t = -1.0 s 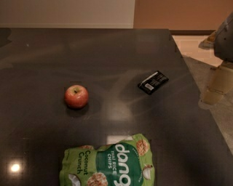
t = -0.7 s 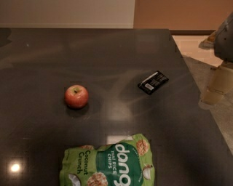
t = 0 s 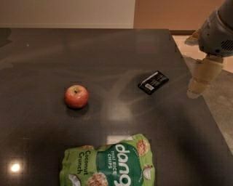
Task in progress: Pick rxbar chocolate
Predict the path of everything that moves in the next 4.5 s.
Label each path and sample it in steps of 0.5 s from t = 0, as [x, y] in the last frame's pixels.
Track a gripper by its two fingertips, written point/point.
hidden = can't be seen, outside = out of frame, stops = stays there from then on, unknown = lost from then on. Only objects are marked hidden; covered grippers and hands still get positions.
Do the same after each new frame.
black chocolate bar: [153, 82] [153, 82] [153, 82] [153, 82] [153, 82] [153, 82] [153, 82] [153, 82] [153, 81] [156, 74]
robot gripper: [186, 43]/[192, 96] [175, 43]/[182, 90] [166, 46]/[176, 86] [158, 50]/[172, 86] [152, 56]/[168, 90] [146, 61]/[166, 94] [145, 69]/[162, 94] [146, 76]/[157, 91] [147, 76]/[154, 87] [150, 69]/[157, 79]

